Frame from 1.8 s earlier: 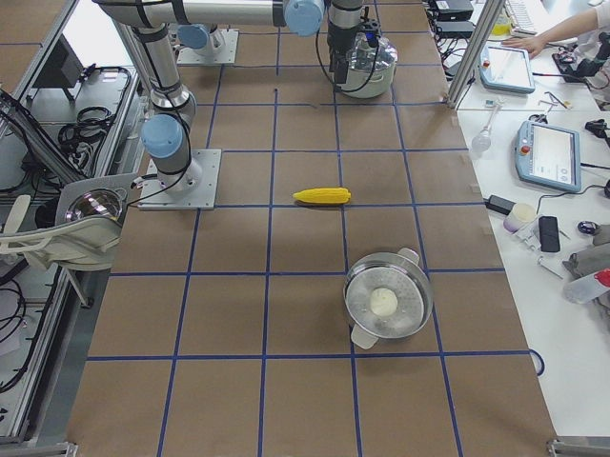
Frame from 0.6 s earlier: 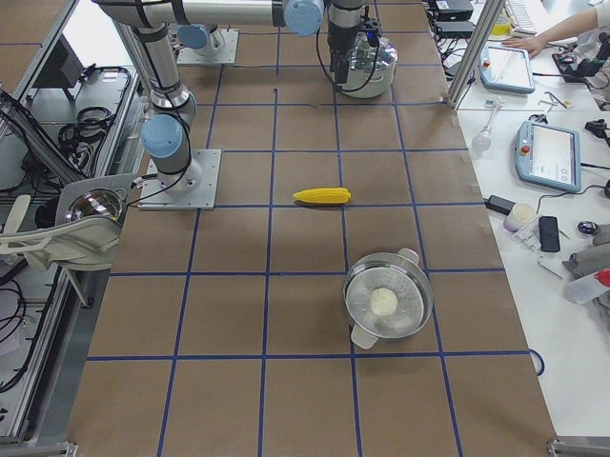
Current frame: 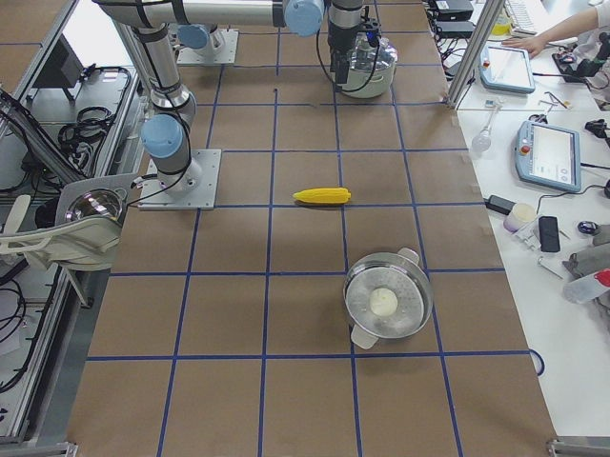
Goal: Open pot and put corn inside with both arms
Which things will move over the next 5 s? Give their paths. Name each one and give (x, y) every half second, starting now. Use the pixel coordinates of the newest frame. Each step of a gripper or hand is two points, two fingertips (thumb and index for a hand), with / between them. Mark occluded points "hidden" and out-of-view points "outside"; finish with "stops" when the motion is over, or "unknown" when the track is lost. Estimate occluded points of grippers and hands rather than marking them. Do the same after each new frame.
person's hand: (511, 39)/(501, 44) (511, 39)/(501, 44) (511, 39)/(501, 44) (527, 36)/(518, 41) (559, 30)/(551, 34) (565, 31)/(557, 35) (565, 34)/(559, 36) stops
robot's left gripper: outside outside outside outside outside outside outside outside (356, 1)/(359, 14) (367, 23)/(370, 36) (369, 34)/(372, 48)

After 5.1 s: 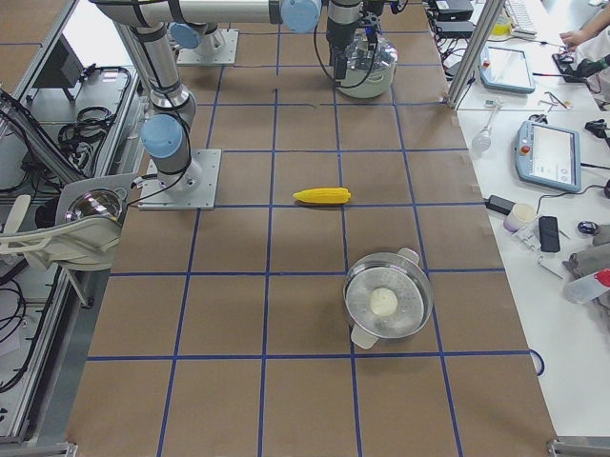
yellow corn cob: (322, 196) (322, 196) (322, 196) (322, 196) (322, 196) (322, 196) (322, 196) (323, 196) (330, 189) (338, 183) (351, 150)
robot's left gripper: (369, 36)/(372, 49) (368, 39)/(369, 47) (369, 27)/(370, 35) outside outside outside stops
robot's right gripper: (333, 67)/(336, 86) (333, 67)/(336, 87) (334, 69)/(337, 88) (341, 80)/(343, 100) (340, 112)/(338, 133) (333, 143)/(328, 163) (328, 167)/(324, 188) (328, 182)/(324, 202) (329, 188)/(326, 207) (334, 191)/(332, 200) (365, 133)/(364, 142)

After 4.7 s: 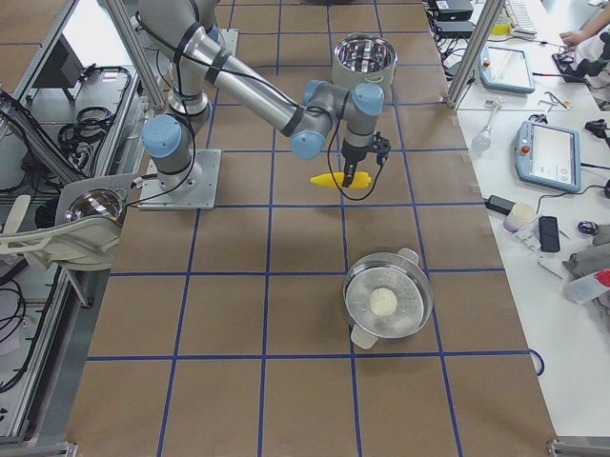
yellow corn cob: (341, 180) (358, 128) (374, 76) (379, 47) (372, 40) (369, 48) (367, 59) (366, 66) stops
robot's left gripper: outside outside outside outside outside outside outside outside outside/(345, 1) (345, 16)/(342, 21) (345, 19)/(342, 25)
robot's right gripper: (347, 176)/(345, 186) (374, 104)/(374, 111) (385, 60)/(386, 66) (381, 40)/(382, 46) (375, 37)/(376, 43) (375, 30)/(378, 45) (378, 32)/(382, 49) (377, 52)/(378, 71) (350, 70)/(347, 90) (344, 71)/(341, 91) (343, 69)/(341, 89)

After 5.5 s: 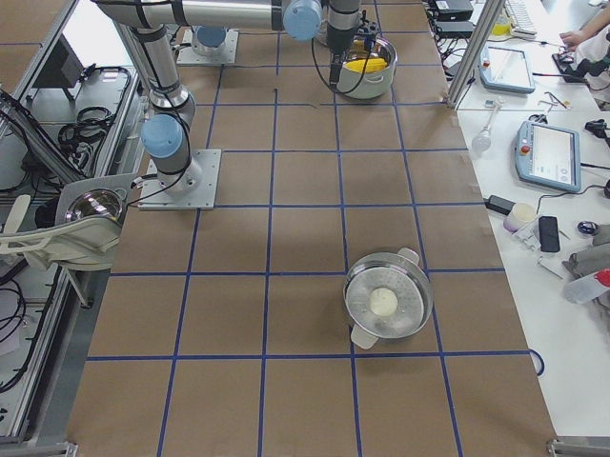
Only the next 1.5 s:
glass pot lid: (343, 31) (357, 43) (366, 51) (366, 51)
robot's left gripper: (346, 0)/(342, 10) outside outside outside

